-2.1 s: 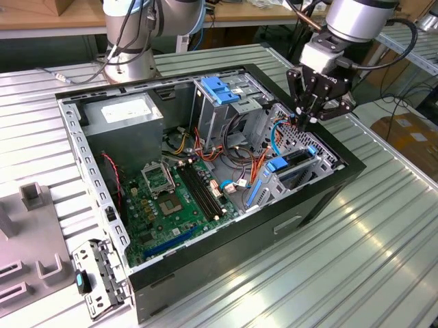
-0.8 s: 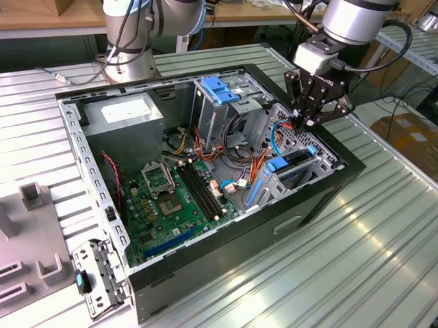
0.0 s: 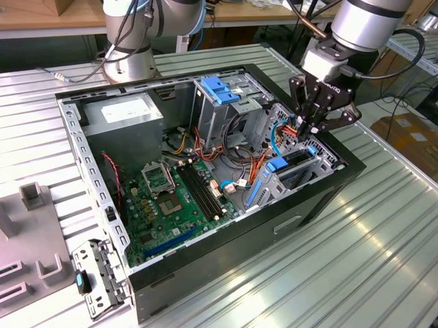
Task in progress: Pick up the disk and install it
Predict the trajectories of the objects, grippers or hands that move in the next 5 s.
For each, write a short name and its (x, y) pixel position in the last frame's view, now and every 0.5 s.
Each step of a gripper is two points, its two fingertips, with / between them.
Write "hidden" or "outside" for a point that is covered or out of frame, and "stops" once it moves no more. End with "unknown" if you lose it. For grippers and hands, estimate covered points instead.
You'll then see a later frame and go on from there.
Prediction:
gripper: (303, 134)/(306, 136) (303, 135)/(306, 138) (302, 136)/(305, 138) (303, 138)/(306, 140) (302, 137)/(304, 139) (301, 137)/(304, 140) (301, 138)/(304, 141) (301, 138)/(304, 141) (300, 139)/(303, 141) (302, 140)/(305, 143) (303, 142)/(305, 145)

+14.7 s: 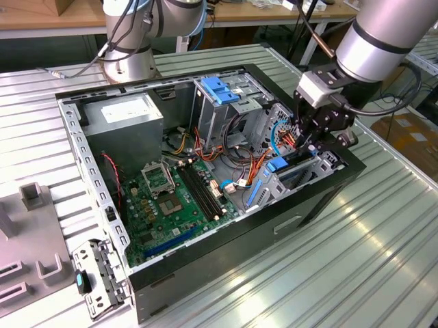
gripper: (301, 147)/(304, 150) (302, 142)/(307, 148) (304, 144)/(305, 145) (305, 144)/(305, 145) (305, 144)/(305, 145) (305, 144)/(305, 145) (301, 146)/(301, 146) (304, 142)/(304, 142) (307, 133)/(307, 134) (305, 127)/(305, 127) (302, 120)/(302, 120)

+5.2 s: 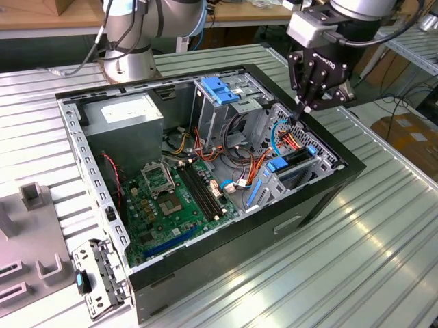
gripper: (300, 117)/(300, 117) (296, 113)/(296, 113) (295, 115)/(295, 115) (292, 115)/(297, 120) (292, 115)/(297, 120) (292, 113)/(298, 118) (293, 112)/(298, 117) (291, 114)/(297, 119) (290, 117)/(295, 121) (291, 118)/(295, 121) (293, 120)/(294, 121)

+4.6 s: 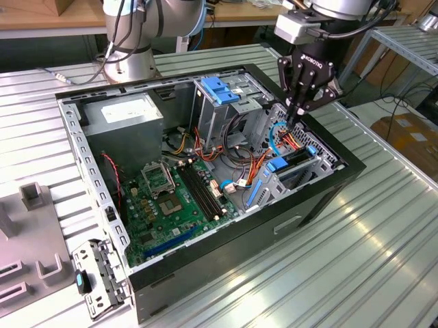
gripper: (291, 118)/(296, 122) (293, 120)/(293, 121) (292, 121)/(294, 122) (290, 122)/(296, 126) (291, 124)/(294, 126) (292, 126)/(294, 128) (295, 132)/(298, 134) (298, 136)/(300, 139) (298, 139)/(300, 141) (299, 142)/(301, 144) (298, 144)/(301, 146)

